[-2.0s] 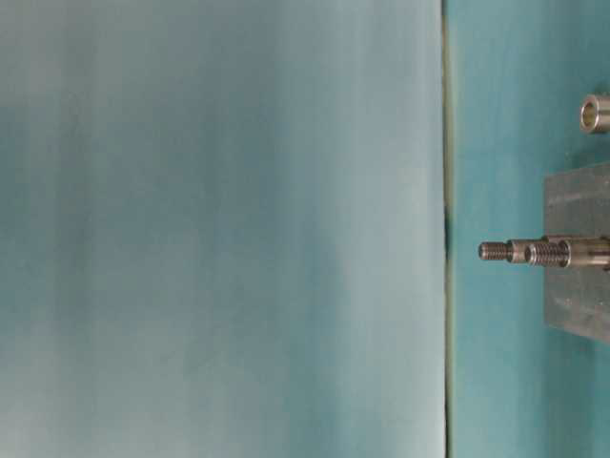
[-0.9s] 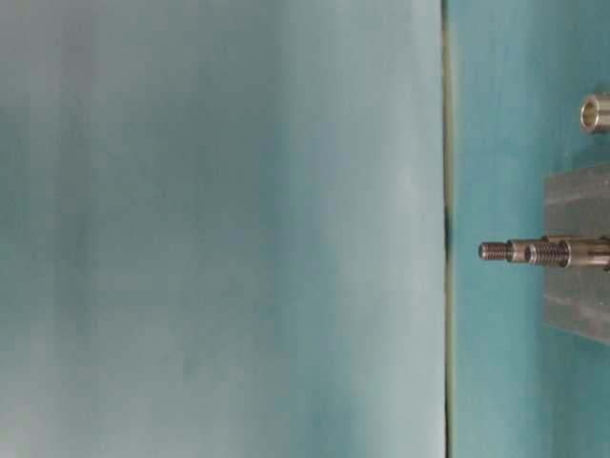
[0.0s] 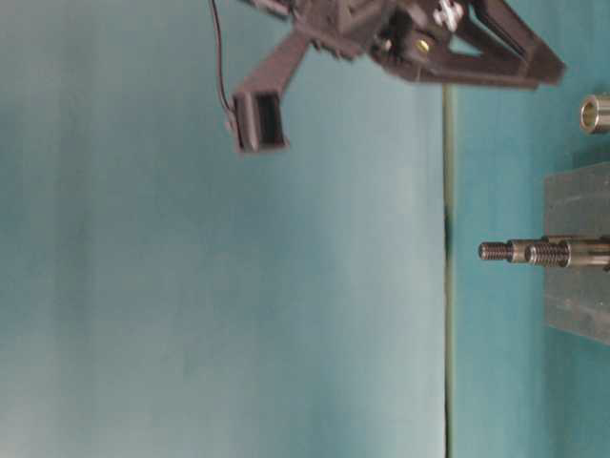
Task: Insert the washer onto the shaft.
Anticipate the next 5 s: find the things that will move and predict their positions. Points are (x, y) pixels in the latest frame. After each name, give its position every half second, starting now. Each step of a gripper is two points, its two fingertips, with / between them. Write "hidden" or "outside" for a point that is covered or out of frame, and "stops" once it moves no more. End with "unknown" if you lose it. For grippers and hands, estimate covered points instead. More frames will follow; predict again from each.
metal ring washer: (597, 114) (597, 114) (597, 114) (597, 114) (585, 129) (509, 188) (457, 243) (469, 249) (497, 251) (537, 251) (537, 251)
robot's right gripper: (558, 79)/(531, 86) (597, 118)/(543, 125) (608, 125)/(559, 127) outside/(586, 117) (594, 126)/(570, 129) (490, 201)/(471, 201) (452, 252)/(435, 249) (467, 259)/(449, 256) (487, 259)/(468, 256) (499, 274)/(448, 262) (470, 246)/(425, 239)

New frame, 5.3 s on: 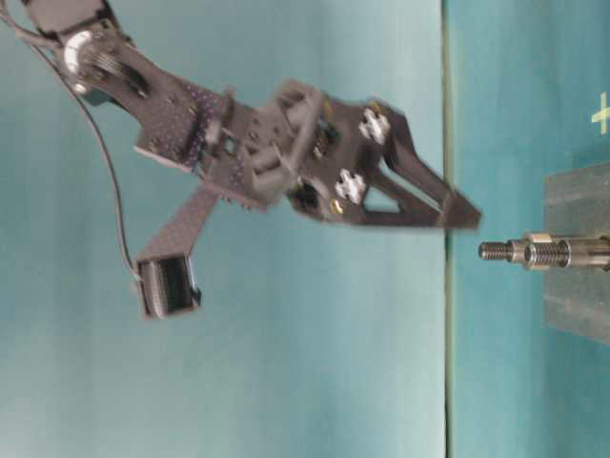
metal ring washer: hidden hidden hidden hidden hidden hidden hidden hidden hidden (523, 255) (547, 259)
robot's right gripper: (484, 233)/(436, 230) (558, 263)/(514, 258) (524, 270)/(497, 262) (534, 261)/(503, 254) (536, 152)/(485, 160) outside/(607, 102) outside outside/(604, 108) (494, 238)/(475, 234) (542, 252)/(517, 248) (574, 261)/(545, 258)

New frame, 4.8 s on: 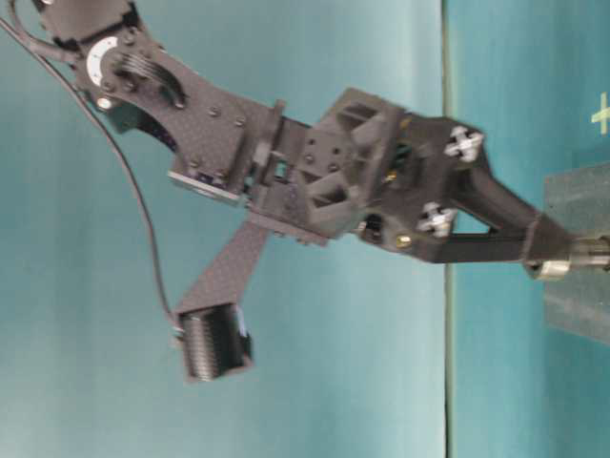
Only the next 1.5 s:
metal ring washer: (547, 259) hidden hidden (596, 255)
robot's right gripper: (566, 259)/(538, 255) (603, 285)/(528, 273) outside/(555, 266) (599, 272)/(539, 264)

